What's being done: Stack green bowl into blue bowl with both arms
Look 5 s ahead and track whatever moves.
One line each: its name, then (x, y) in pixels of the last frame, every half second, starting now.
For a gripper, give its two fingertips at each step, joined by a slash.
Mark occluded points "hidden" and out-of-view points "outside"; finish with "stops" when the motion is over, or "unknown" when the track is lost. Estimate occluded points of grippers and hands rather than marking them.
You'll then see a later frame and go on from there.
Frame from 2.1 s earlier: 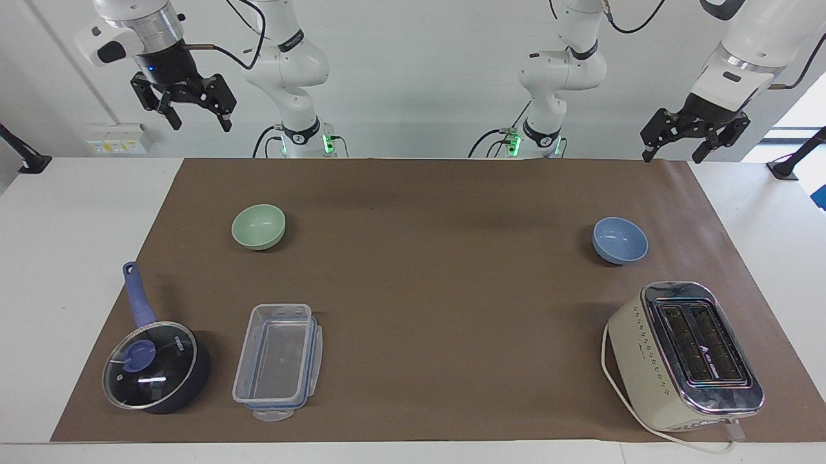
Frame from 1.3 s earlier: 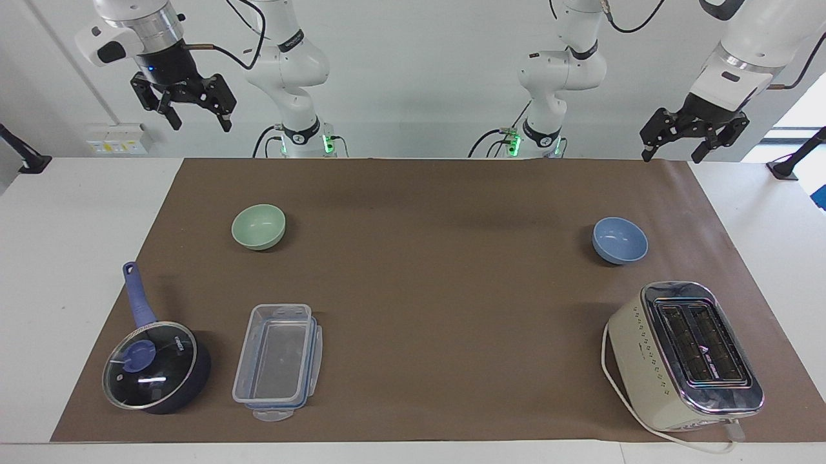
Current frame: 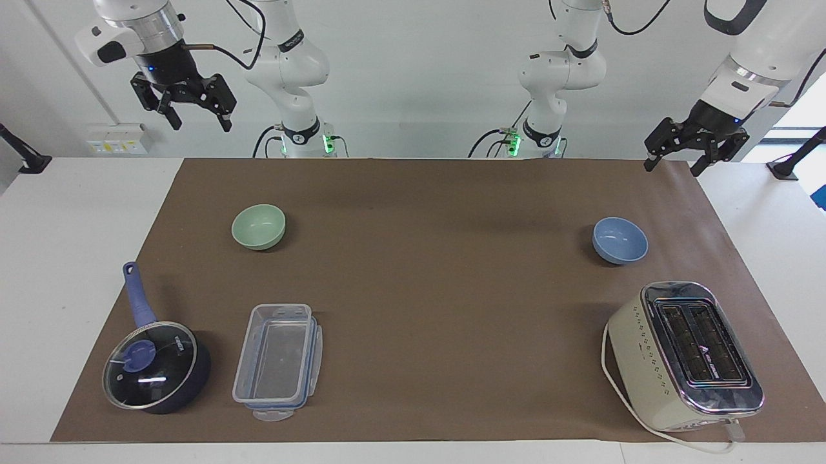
blue bowl: (619, 241) (619, 241) (619, 241) (619, 241) (619, 240) (618, 237) (587, 227) (514, 237) (451, 234) (433, 234) (431, 235)
right gripper: (648, 170)/(694, 175) (647, 192)/(687, 202) (640, 212)/(673, 223) (635, 232)/(662, 242) (635, 243)/(648, 249) (636, 242)/(638, 245) (605, 233)/(608, 235) (532, 240)/(536, 242) (469, 236)/(473, 237) (451, 235)/(457, 236) (452, 235)/(466, 238)

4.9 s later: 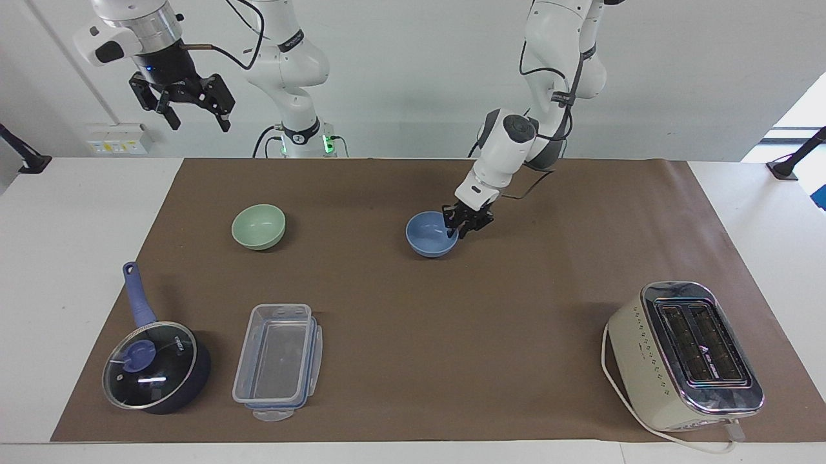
green bowl: (258, 227) (258, 227) (258, 227) (258, 227) (258, 227) (258, 227) (259, 227) (259, 222) (262, 200) (331, 192) (403, 196)
left gripper: (177, 129)/(227, 131) (176, 127)/(226, 130) (179, 157)/(228, 159) (194, 192)/(239, 191) (206, 219)/(247, 214) (214, 232)/(251, 228) (225, 234)/(247, 231) (235, 227)/(239, 227) (232, 206)/(236, 205) (300, 197)/(304, 196) (372, 200)/(376, 199)
right gripper: (449, 236)/(460, 238) (464, 232)/(496, 234) (521, 222)/(559, 227) (595, 198)/(641, 204) (638, 180)/(690, 184) (652, 175)/(705, 178) (648, 167)/(700, 171) (645, 162)/(695, 166) stops

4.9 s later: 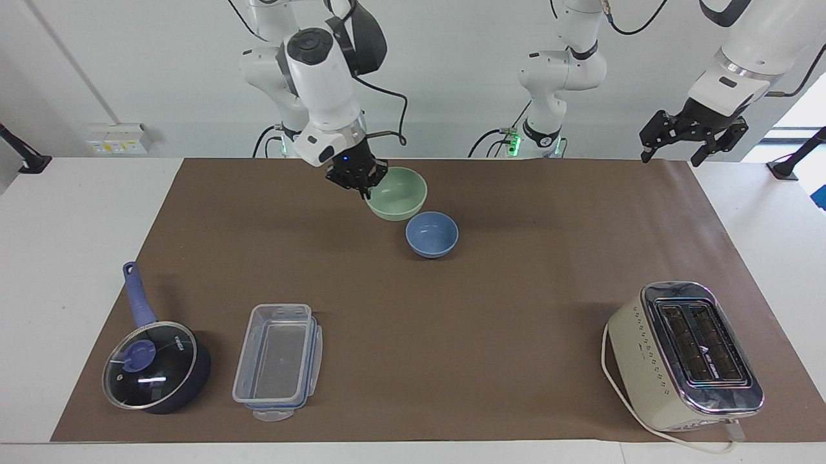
green bowl: (396, 193) (433, 205) (437, 212) (435, 223) (435, 226) stops
left gripper: (365, 198)/(369, 197) (404, 209)/(408, 208) (410, 216)/(414, 214) (408, 225)/(412, 224) (408, 230)/(412, 228) (407, 231)/(411, 229) (407, 231)/(411, 230) (408, 232)/(412, 231) (408, 232)/(412, 231) (405, 233)/(413, 231) (393, 236)/(417, 233)

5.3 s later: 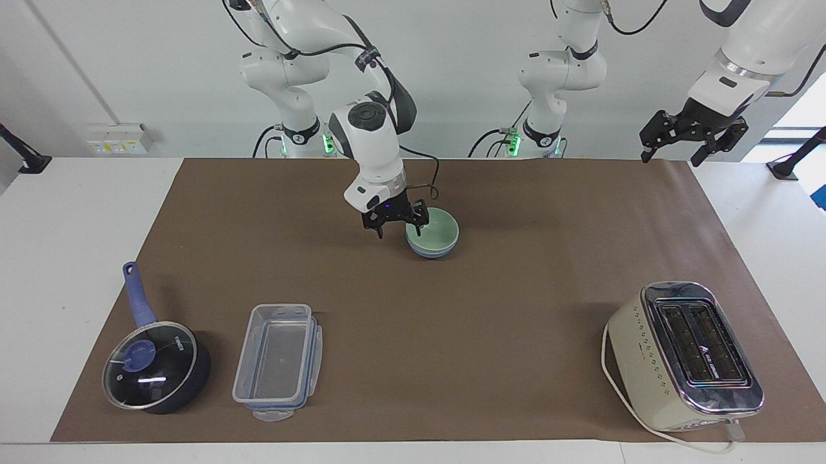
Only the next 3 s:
left gripper: (381, 238)/(419, 235) (334, 226)/(377, 229) (307, 190)/(354, 195) (260, 157)/(306, 165) (201, 129)/(247, 140) (152, 121)/(199, 129) (157, 130)/(206, 137)

